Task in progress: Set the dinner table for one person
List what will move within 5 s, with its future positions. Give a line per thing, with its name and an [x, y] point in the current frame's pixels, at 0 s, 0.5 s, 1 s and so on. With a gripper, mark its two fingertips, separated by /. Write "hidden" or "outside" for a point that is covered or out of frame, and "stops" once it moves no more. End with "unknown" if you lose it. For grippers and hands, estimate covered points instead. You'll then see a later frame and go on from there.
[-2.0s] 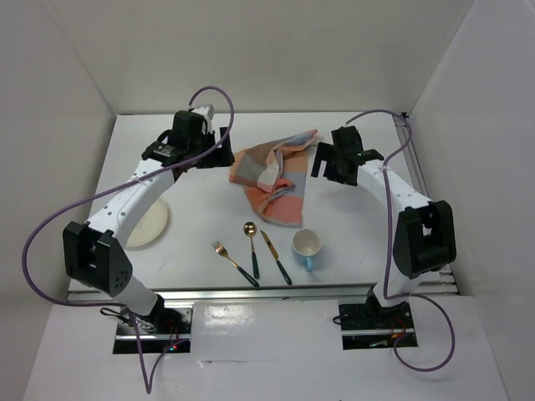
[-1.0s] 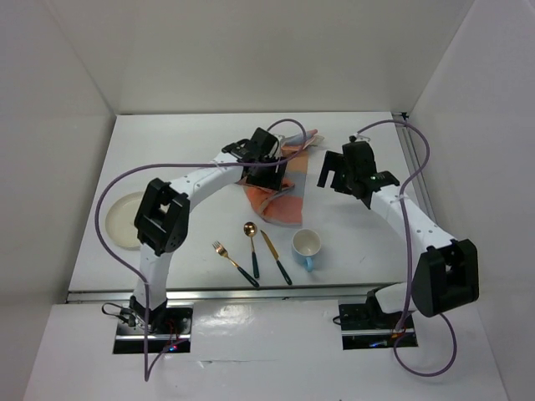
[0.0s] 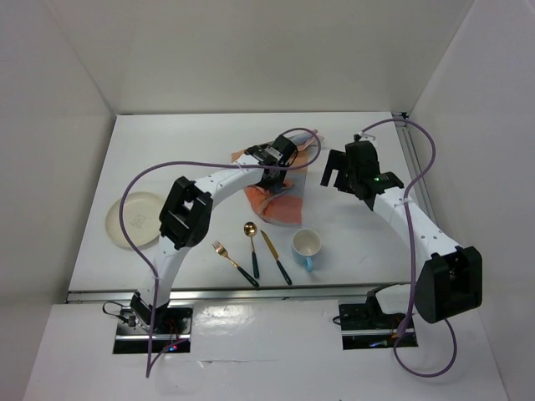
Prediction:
checkered cloth placemat: [276, 175] [276, 175] [276, 175] [276, 175] [276, 175] [276, 175] [276, 175] [274, 175] [273, 174] [272, 172] [267, 159]
robot's left gripper: [266, 188]/[274, 191] [263, 187]/[275, 191] [264, 187]/[272, 189] [261, 184]/[275, 188] [263, 184]/[274, 187] [263, 184]/[275, 187] [268, 187]/[272, 188] [262, 175]/[262, 175] [254, 162]/[255, 162] [241, 148]/[242, 148] [200, 123]/[200, 123]
robot's right gripper: [325, 179]/[352, 185] [325, 179]/[352, 186] [324, 180]/[351, 186] [323, 182]/[350, 189] [323, 183]/[350, 189] [323, 184]/[350, 191] [324, 185]/[350, 191] [307, 189]/[330, 192] [283, 187]/[304, 183] [277, 182]/[284, 180] [304, 148]/[304, 148]

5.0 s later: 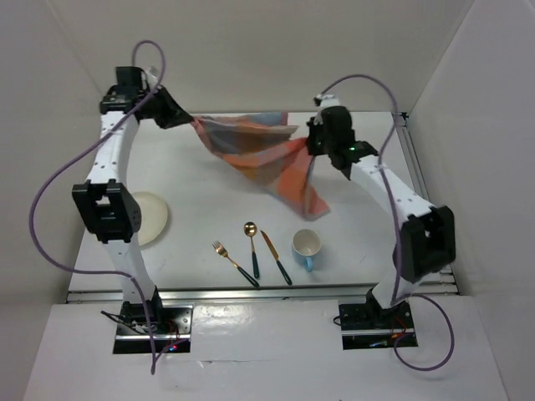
checkered cloth placemat: [267, 159] [244, 120] [250, 139] [260, 106] [267, 167] [267, 174] [267, 177] [265, 183] [262, 187] stops
robot's left gripper: [193, 119]/[193, 119] [146, 80]/[146, 80] [158, 89]/[158, 89] [174, 85]/[174, 85] [167, 181]/[175, 162] [216, 172]/[216, 172] [218, 192]/[218, 192] [215, 200]/[215, 200] [211, 203]/[211, 203] [199, 176]/[213, 170] [200, 169]/[214, 163]
robot's right gripper: [309, 142]/[309, 142] [350, 94]/[350, 94] [337, 85]/[337, 85] [339, 82]/[339, 82] [323, 171]/[349, 172] [314, 166]/[314, 166] [312, 197]/[312, 197] [313, 208]/[313, 208] [312, 213]/[312, 214] [317, 193]/[341, 200] [307, 240]/[326, 245]

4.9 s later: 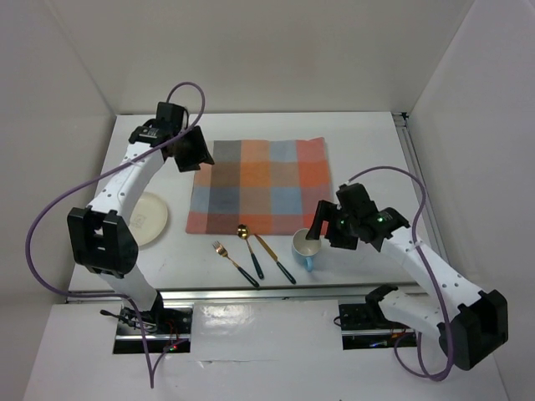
light blue mug: [307, 246] [305, 244] [305, 174] [308, 144] stops
cream plate: [137, 220] [137, 220] [137, 220] [137, 220] [137, 220] [137, 220] [137, 220] [148, 213] [190, 176] [251, 173] [265, 186]
robot's left gripper: [199, 168]/[213, 162] [201, 170]/[214, 164] [197, 168]/[211, 162] [181, 191]/[201, 182] [148, 228]/[168, 209] [137, 248]/[153, 224] [128, 258]/[140, 234] [139, 243]/[139, 243] [144, 190]/[145, 190] [227, 181]/[227, 181] [238, 193]/[238, 192]
robot's right gripper: [307, 237]/[331, 244] [318, 245]/[318, 245] [318, 176]/[320, 177] [320, 147]/[322, 147] [306, 144]/[324, 150] [301, 133]/[325, 139] [310, 138]/[334, 144] [325, 126]/[351, 134] [331, 162]/[356, 171] [336, 175]/[361, 184] [306, 211]/[327, 213]

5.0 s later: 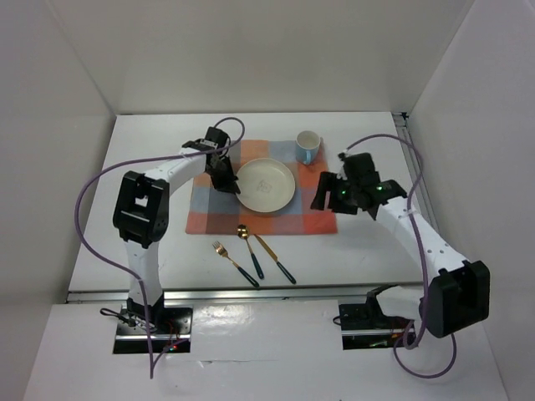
gold knife with green handle: [275, 259] [275, 259] [276, 260] [286, 242] [301, 205] [304, 193] [302, 197] stops
gold spoon with green handle: [251, 251] [251, 251] [251, 251] [251, 251] [251, 251] [251, 251] [251, 251] [251, 251] [253, 246] [283, 217] [309, 199]
robot's left gripper: [237, 192]/[238, 192] [227, 198]/[246, 192] [214, 162]/[235, 154] [201, 159]/[221, 149] [197, 180]/[217, 171] [200, 227]/[220, 220] [201, 232]/[221, 224] [186, 221]/[205, 209] [187, 244]/[203, 232] [206, 265]/[223, 256] [224, 281]/[242, 274]
robot's right gripper: [311, 206]/[332, 210] [274, 261]/[297, 254] [277, 273]/[287, 269] [284, 263]/[288, 262] [304, 207]/[309, 207] [303, 205]/[308, 205] [291, 200]/[308, 199] [246, 259]/[264, 250] [253, 262]/[254, 261] [291, 213]/[295, 213] [311, 209]/[315, 209]

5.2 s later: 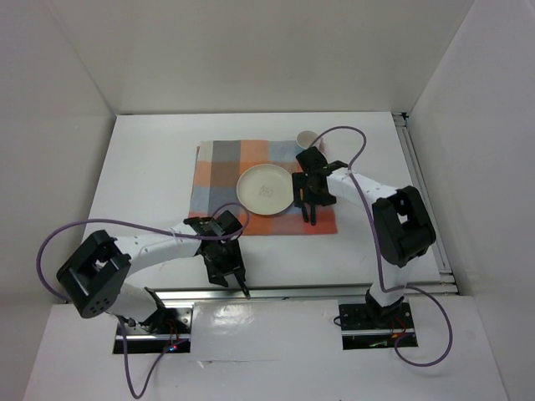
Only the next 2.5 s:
gold fork with green handle: [233, 268] [236, 268] [226, 249] [222, 226] [222, 208] [222, 189]
robot's left gripper: [227, 285]/[244, 278] [239, 279]/[244, 277] [227, 261]/[230, 260] [216, 193]/[219, 193] [221, 195]/[224, 195] [208, 191]/[233, 194]
robot's right gripper: [300, 206]/[323, 204] [301, 192]/[325, 191] [308, 189]/[333, 189] [313, 186]/[338, 188] [312, 188]/[339, 190] [322, 186]/[351, 190]

